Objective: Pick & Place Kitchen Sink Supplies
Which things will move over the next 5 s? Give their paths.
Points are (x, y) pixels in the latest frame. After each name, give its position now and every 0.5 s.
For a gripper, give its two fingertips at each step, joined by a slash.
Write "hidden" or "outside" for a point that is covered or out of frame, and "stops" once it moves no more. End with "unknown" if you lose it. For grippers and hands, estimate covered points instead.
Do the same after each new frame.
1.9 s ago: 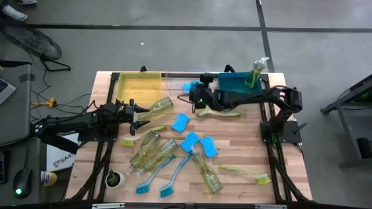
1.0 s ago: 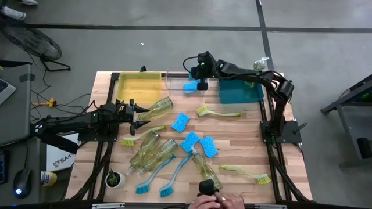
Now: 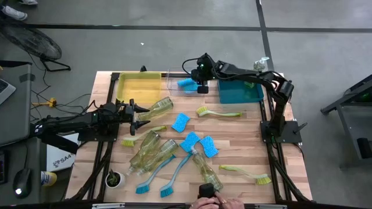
green dish brush: (218, 113) (218, 113) (218, 113) (218, 113) (218, 113) (218, 113) (219, 114) (219, 116) (213, 116) (207, 115) (202, 113)
robot's left gripper: (150, 112)/(150, 121) (150, 112)/(150, 121) (150, 112)/(150, 121) (150, 112)/(150, 121) (150, 112)/(150, 121) (150, 112)/(150, 121) (150, 112)/(150, 121) (150, 112)/(150, 121) (150, 112)/(150, 121) (150, 110)/(150, 120) (147, 102)/(147, 112)
robot's right gripper: (194, 80)/(194, 75) (200, 91)/(201, 85) (211, 114)/(211, 108) (215, 125)/(215, 119) (216, 118)/(216, 112) (224, 119)/(224, 114) (224, 120)/(224, 117) (222, 118)/(222, 117) (216, 121)/(216, 119) (205, 119)/(205, 117) (200, 116)/(200, 114)

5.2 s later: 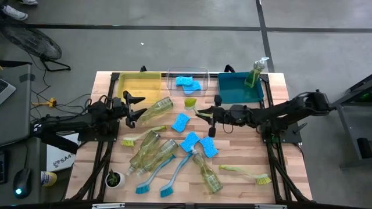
green dish brush: (201, 111) (188, 108) (180, 105) (178, 104) (177, 103) (176, 101) (158, 88) (142, 79) (137, 78) (135, 79) (137, 81)
robot's left gripper: (145, 99)/(147, 109) (151, 99)/(152, 109) (170, 96)/(171, 108) (180, 96)/(181, 107) (180, 99)/(181, 102) (179, 95)/(179, 97) (165, 82)/(167, 84) (147, 71)/(148, 72) (141, 73)/(142, 75) (140, 71)/(141, 73) (143, 76)/(145, 78)
robot's right gripper: (196, 114)/(196, 113) (187, 110)/(187, 109) (177, 107)/(177, 106) (178, 108)/(179, 106) (178, 108)/(179, 106) (181, 108)/(183, 99) (195, 112)/(198, 103) (196, 119)/(198, 110) stops

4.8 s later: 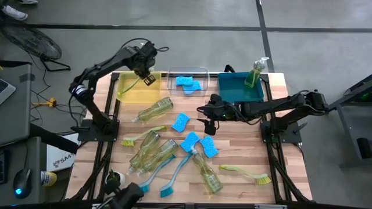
green dish brush: (135, 81) (138, 82) (139, 84) (140, 87) stops
robot's left gripper: (143, 74)/(144, 75) (145, 75)/(146, 76) (142, 78)/(143, 80) (141, 78)/(144, 82) (141, 80)/(144, 84) (144, 93)/(146, 98) (140, 101)/(142, 107) (137, 109)/(140, 115) (142, 106)/(147, 115) stops
robot's right gripper: (197, 119)/(199, 110) (199, 121)/(201, 112) (199, 120)/(202, 111) (200, 121)/(202, 111) (201, 121)/(203, 112) (204, 124)/(206, 115) (208, 128)/(210, 119) stops

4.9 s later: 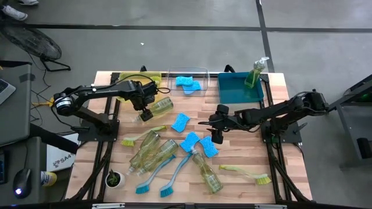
green soap pump bottle: (155, 110) (155, 110) (155, 110) (155, 110) (155, 110) (155, 110) (155, 109) (156, 108) (161, 109) (166, 109) (171, 108)
robot's left gripper: (142, 108)/(147, 116) (138, 110)/(144, 117) (136, 112)/(141, 121) (136, 114)/(141, 123) (136, 114)/(141, 123) (137, 115)/(141, 123) (138, 118)/(140, 121) (138, 117)/(140, 120) (144, 111)/(146, 115) (148, 112)/(149, 116) (152, 110)/(153, 114)
robot's right gripper: (207, 129)/(209, 120) (207, 129)/(209, 120) (207, 129)/(209, 121) (207, 130)/(208, 121) (207, 130)/(208, 121) (207, 130)/(208, 121) (207, 130)/(208, 121) (206, 130)/(208, 121) (203, 129)/(204, 120) (193, 128)/(192, 117) (179, 122)/(177, 112)

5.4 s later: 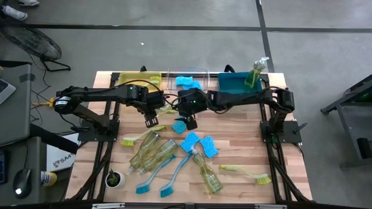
green soap pump bottle: (173, 107) (177, 107) (184, 106) (187, 106) (187, 106) (189, 105) (191, 102) (200, 92) (221, 88) (233, 87) (241, 83)
robot's left gripper: (153, 109)/(154, 113) (159, 108)/(160, 112) (164, 107)/(165, 111) (166, 105)/(167, 110) (166, 106)/(167, 110) (167, 100)/(170, 111) (155, 85)/(161, 97) (151, 96)/(157, 106) (159, 100)/(163, 110) (162, 102)/(165, 113) (162, 103)/(165, 114)
robot's right gripper: (175, 119)/(173, 110) (175, 116)/(173, 103) (176, 115)/(173, 103) (175, 114)/(173, 104) (174, 112)/(173, 106) (177, 110)/(177, 104) (180, 104)/(180, 98) (191, 93)/(192, 86) (213, 88)/(215, 82) (226, 85)/(231, 80) (237, 79)/(243, 76)

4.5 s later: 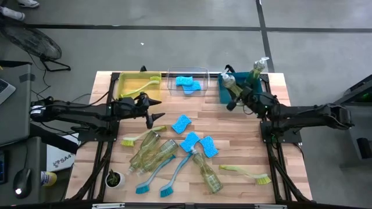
green soap pump bottle: (233, 87) (241, 83) (242, 77) (240, 72) (241, 70) (239, 69) (241, 70) (241, 72) (240, 74) stops
robot's right gripper: (226, 85)/(231, 80) (237, 79)/(243, 76) (238, 70)/(244, 68) (235, 64)/(241, 63) (238, 62)/(244, 61) (236, 61)/(242, 60) (238, 61)/(246, 61) (235, 63)/(245, 63) (235, 65)/(245, 65) (236, 66)/(246, 67) (233, 68)/(243, 68)

